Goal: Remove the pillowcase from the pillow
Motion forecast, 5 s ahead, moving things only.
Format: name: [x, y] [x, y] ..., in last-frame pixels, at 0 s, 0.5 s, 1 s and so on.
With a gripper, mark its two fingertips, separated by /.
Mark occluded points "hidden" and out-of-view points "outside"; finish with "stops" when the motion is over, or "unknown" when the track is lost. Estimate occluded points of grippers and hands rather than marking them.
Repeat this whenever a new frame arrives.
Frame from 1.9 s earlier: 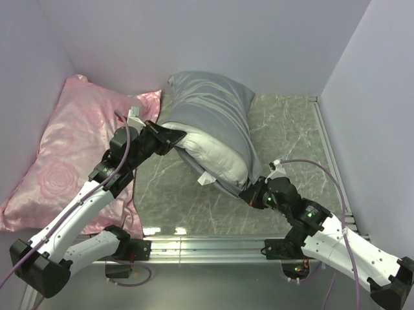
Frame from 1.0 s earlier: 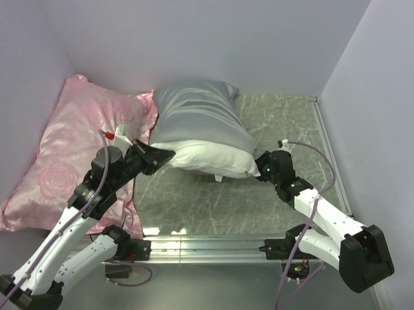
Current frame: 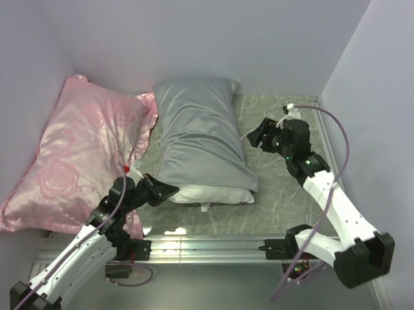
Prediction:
white pillow: [201, 144] [201, 144] [201, 144] [201, 144] [201, 144] [201, 144] [201, 144] [203, 145] [212, 146] [221, 144] [225, 139]
gray pillowcase: [201, 134] [201, 134] [201, 134] [201, 134] [201, 134] [201, 134] [201, 134] [203, 124] [221, 123] [241, 126] [246, 130]
robot's left gripper: [178, 189]/[178, 189] [179, 190]/[179, 190] [179, 190]/[179, 190] [179, 191]/[179, 191] [179, 190]/[179, 190] [179, 190]/[179, 190] [179, 190]/[179, 190] [186, 190]/[186, 190] [175, 180]/[175, 180] [167, 158]/[167, 158] [159, 155]/[166, 147]
robot's right gripper: [247, 135]/[260, 139] [211, 150]/[225, 146] [190, 134]/[204, 125] [186, 139]/[199, 127] [181, 139]/[192, 128] [186, 135]/[199, 122] [186, 143]/[195, 133] [199, 114]/[199, 114] [243, 112]/[243, 112] [265, 106]/[265, 106] [246, 111]/[246, 111]

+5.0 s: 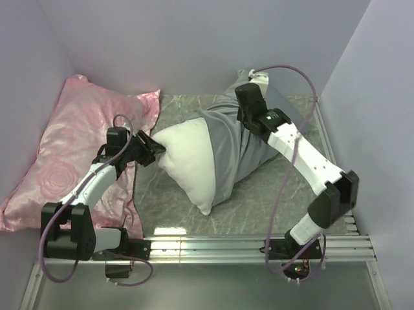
white pillow: [225, 139] [219, 136] [218, 135] [218, 135] [215, 130] [214, 125] [214, 122] [211, 118] [209, 121] [213, 129] [217, 141]
gray pillowcase: [246, 130] [245, 129] [245, 130] [245, 130] [243, 126] [242, 122] [244, 120] [245, 119] [257, 128] [256, 130] [256, 133]
robot's left gripper: [160, 156]/[166, 148] [149, 154]/[163, 143] [172, 189]/[184, 178] [183, 181]/[191, 173] [188, 157]/[188, 157] [181, 148]/[181, 148] [182, 144]/[182, 144] [165, 114]/[165, 114] [149, 104]/[149, 104] [161, 134]/[161, 134] [151, 145]/[163, 136]
robot's right gripper: [247, 111]/[247, 111] [239, 112]/[239, 112] [233, 111]/[233, 111] [233, 111]/[233, 111] [230, 106]/[245, 110] [242, 136]/[257, 140] [233, 143]/[235, 143] [269, 139]/[269, 139] [289, 128]/[289, 128] [277, 127]/[277, 127] [264, 145]/[272, 148]

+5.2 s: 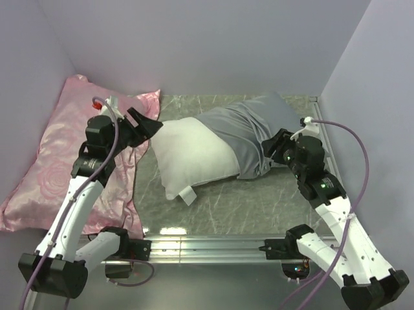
white pillow: [219, 145] [221, 146] [226, 148] [226, 150] [209, 135] [204, 132] [203, 134] [209, 131] [219, 128] [214, 130] [203, 140]
gray pillowcase: [256, 134] [257, 135] [262, 138] [271, 143] [262, 140] [253, 136] [244, 132] [249, 128] [257, 121] [256, 119] [255, 132]
robot's left gripper: [149, 131]/[162, 124] [182, 139]/[197, 134] [197, 151]/[197, 151] [196, 151]/[196, 151] [163, 124]/[163, 124] [163, 118]/[163, 118] [159, 119]/[159, 119] [158, 117]/[158, 117] [167, 117]/[167, 117] [171, 113]/[171, 113] [153, 116]/[153, 116]
robot's right gripper: [263, 142]/[275, 145] [234, 105]/[251, 105] [230, 118]/[233, 118] [282, 107]/[282, 107] [285, 104]/[285, 104] [257, 113]/[276, 121] [281, 141]/[294, 155] [288, 141]/[288, 141] [319, 100]/[319, 100] [328, 87]/[328, 87] [371, 43]/[371, 43]

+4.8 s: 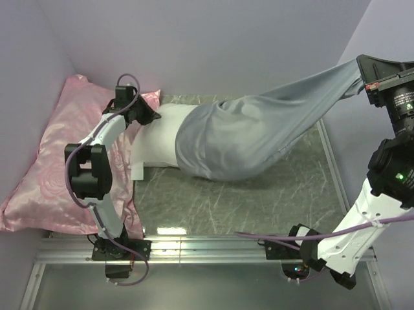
white pillow: [204, 139] [202, 142] [201, 145] [201, 145] [207, 144] [210, 142] [209, 136] [209, 130] [211, 129] [214, 131] [216, 135]
gray pillowcase: [256, 127] [254, 138] [248, 151] [245, 158] [246, 155] [245, 152] [245, 140] [262, 124] [291, 118] [335, 138] [322, 137]
robot's left gripper: [159, 117]/[159, 117] [157, 115]/[157, 115] [164, 117]/[169, 114] [165, 124]/[182, 120] [186, 133]/[188, 133] [190, 127]/[190, 127] [180, 124]/[180, 124] [181, 118]/[181, 118] [180, 118]/[180, 118] [177, 116]/[177, 116] [181, 114]/[181, 114]
robot's right gripper: [362, 55]/[362, 55] [356, 42]/[356, 42] [240, 105]/[240, 105] [241, 117]/[254, 122] [277, 121]/[295, 130] [271, 156]/[281, 161] [295, 134]/[295, 134] [316, 97]/[316, 97] [347, 67]/[347, 67] outside [347, 26]/[347, 26]

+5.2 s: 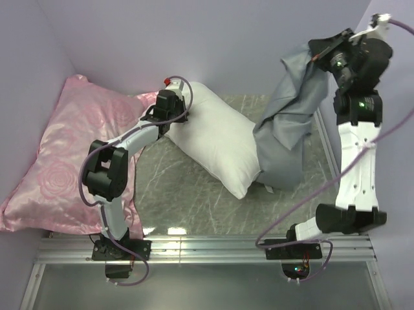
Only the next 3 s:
white pillow: [217, 138] [221, 140] [219, 139] [211, 145] [208, 145] [212, 141] [212, 141]
gray pillowcase: [290, 121] [286, 137] [287, 151] [285, 156] [281, 160] stops
robot's left gripper: [187, 113]/[187, 113] [187, 108]/[199, 109] [211, 117]/[224, 120] [230, 159]/[231, 159] [198, 158]/[214, 160] [184, 153]/[206, 154] [177, 154]/[199, 156]
robot's right gripper: [312, 41]/[312, 41] [290, 89]/[290, 89] [286, 135]/[293, 141] [287, 129]/[301, 142] [279, 133]/[297, 143] [276, 134]/[294, 144] [277, 136]/[295, 145]

